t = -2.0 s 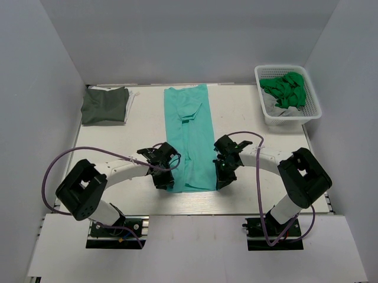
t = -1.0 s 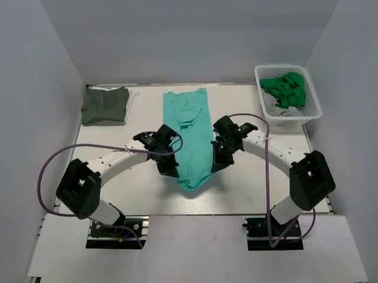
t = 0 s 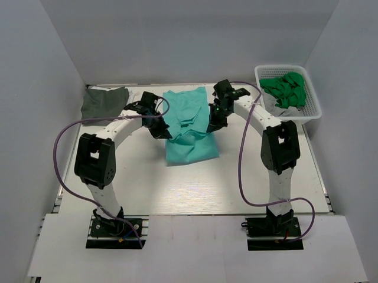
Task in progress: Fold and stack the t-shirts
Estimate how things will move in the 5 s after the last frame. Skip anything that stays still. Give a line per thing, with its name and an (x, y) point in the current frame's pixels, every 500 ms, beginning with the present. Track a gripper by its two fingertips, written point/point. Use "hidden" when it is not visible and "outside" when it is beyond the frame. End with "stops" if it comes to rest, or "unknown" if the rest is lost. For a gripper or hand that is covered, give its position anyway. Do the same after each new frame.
teal t-shirt: (190, 126) (189, 123) (188, 118) (188, 118) (190, 125) (196, 144) (200, 152) (201, 153) (201, 152) (203, 152) (199, 156)
robot's left gripper: (172, 137)/(172, 137) (172, 134)/(172, 134) (163, 119)/(176, 108) (169, 125)/(183, 117) (179, 149)/(193, 143) (169, 173)/(186, 169) (162, 162)/(180, 159) (164, 195)/(181, 195) (172, 194)/(179, 194) (181, 190)/(181, 190) (174, 194)/(174, 194)
robot's right gripper: (208, 131)/(208, 131) (204, 128)/(204, 128) (197, 112)/(209, 117) (196, 114)/(208, 118) (198, 138)/(210, 144) (207, 179)/(221, 178) (214, 165)/(230, 164) (220, 192)/(236, 195) (219, 190)/(234, 195) (227, 189)/(227, 189) (231, 188)/(232, 188)

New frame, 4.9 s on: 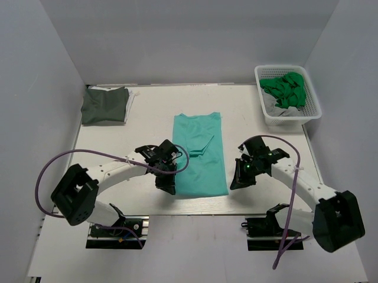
teal t-shirt: (200, 156) (197, 157) (197, 157) (195, 157) (194, 150) (193, 142) (196, 129) (198, 133) (194, 165) (193, 173) (192, 160)
robot's left gripper: (174, 193)/(174, 193) (174, 195)/(174, 195) (174, 195)/(174, 195) (172, 192)/(172, 192) (174, 153)/(174, 153) (173, 136)/(173, 136) (179, 122)/(179, 122) (178, 144)/(178, 144) (178, 175)/(178, 175) (179, 165)/(179, 165) (167, 152)/(167, 152)
robot's right gripper: (231, 187)/(231, 187) (223, 191)/(232, 193) (224, 196)/(224, 196) (222, 192)/(222, 192) (216, 159)/(216, 159) (217, 142)/(217, 142) (218, 130)/(218, 130) (222, 152)/(222, 152) (225, 190)/(225, 190) (222, 173)/(222, 173) (222, 146)/(222, 146)

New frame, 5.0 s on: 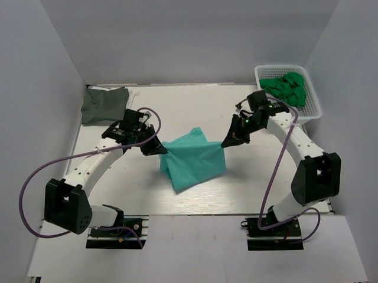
teal t-shirt: (193, 160) (190, 152) (184, 142) (182, 140) (184, 144) (193, 153) (193, 153) (193, 153) (193, 153) (193, 153) (190, 152)
robot's left gripper: (167, 152)/(167, 152) (169, 139)/(169, 139) (161, 134)/(162, 133) (147, 128)/(159, 117) (154, 138)/(166, 128) (145, 154)/(154, 148) (150, 152)/(157, 148) (159, 150)/(162, 148) (162, 153)/(162, 153) (166, 154)/(166, 154) (174, 159)/(175, 159)
robot's right gripper: (222, 146)/(222, 146) (213, 132)/(213, 132) (194, 113)/(198, 115) (191, 116)/(204, 117) (188, 141)/(201, 140) (191, 157)/(207, 153) (168, 142)/(182, 138) (170, 147)/(181, 145) (173, 148)/(176, 147) (173, 146)/(173, 146) (170, 143)/(170, 143)

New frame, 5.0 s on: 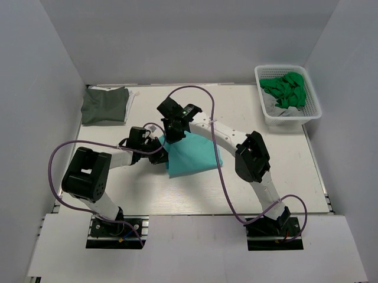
teal t-shirt: (190, 152) (191, 153) (190, 154) (194, 153) (194, 153) (195, 156) (195, 166) stops
robot's left gripper: (174, 159)/(174, 159) (171, 172)/(175, 169) (150, 169)/(166, 160) (141, 165)/(158, 155) (154, 148)/(169, 138) (183, 149)/(196, 142) (182, 177)/(197, 172) (161, 157)/(179, 150) (162, 159)/(175, 153) (170, 157)/(175, 155) (173, 156)/(173, 156)
robot's right gripper: (170, 142)/(170, 142) (171, 146)/(171, 146) (170, 150)/(170, 150) (158, 156)/(172, 153) (170, 141)/(187, 139) (194, 162)/(209, 160) (202, 183)/(216, 178) (209, 144)/(227, 146) (212, 144)/(228, 147) (211, 143)/(226, 147) (216, 149)/(216, 149)

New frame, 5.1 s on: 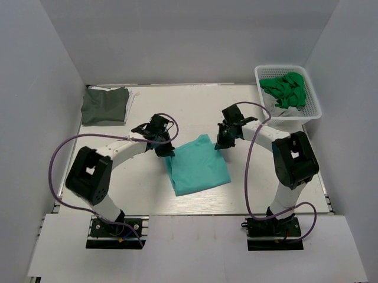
teal t-shirt: (197, 166) (196, 161) (189, 159) (185, 157) (185, 157) (185, 153) (182, 148) (182, 148) (187, 147) (191, 144) (182, 141)
robot's left gripper: (174, 154)/(174, 154) (171, 152)/(171, 152) (158, 158)/(158, 158) (148, 148)/(163, 136) (162, 149)/(177, 139) (163, 141)/(178, 133) (155, 124)/(172, 118) (147, 155)/(164, 148) (162, 154)/(176, 148) (176, 147)/(176, 147) (165, 141)/(165, 141)
robot's right gripper: (216, 147)/(216, 147) (210, 138)/(210, 138) (198, 134)/(199, 134) (189, 123)/(203, 122) (184, 125)/(196, 125) (183, 125)/(194, 128) (186, 110)/(198, 112) (206, 133)/(221, 133) (214, 138)/(230, 139) (216, 141)/(232, 142) (221, 139)/(238, 140)

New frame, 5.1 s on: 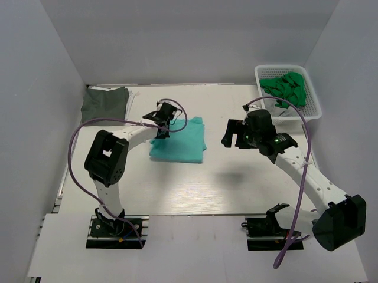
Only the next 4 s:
teal t-shirt: (180, 140) (156, 124) (134, 107) (124, 100) (118, 95) (111, 96) (108, 99) stops
robot's left gripper: (159, 135)/(159, 135) (139, 112)/(139, 112) (121, 93)/(121, 93) (116, 81)/(116, 81) (103, 73)/(103, 73) (95, 84)/(95, 84) (81, 92)/(93, 92) (81, 93)/(100, 88) (123, 140)/(140, 134)
robot's right gripper: (223, 140)/(240, 141) (225, 137)/(243, 137) (221, 132)/(239, 133) (216, 128)/(234, 128) (212, 126)/(229, 126) (208, 122)/(225, 122) (205, 122)/(222, 123) (209, 124)/(226, 125) (228, 149)/(245, 151)

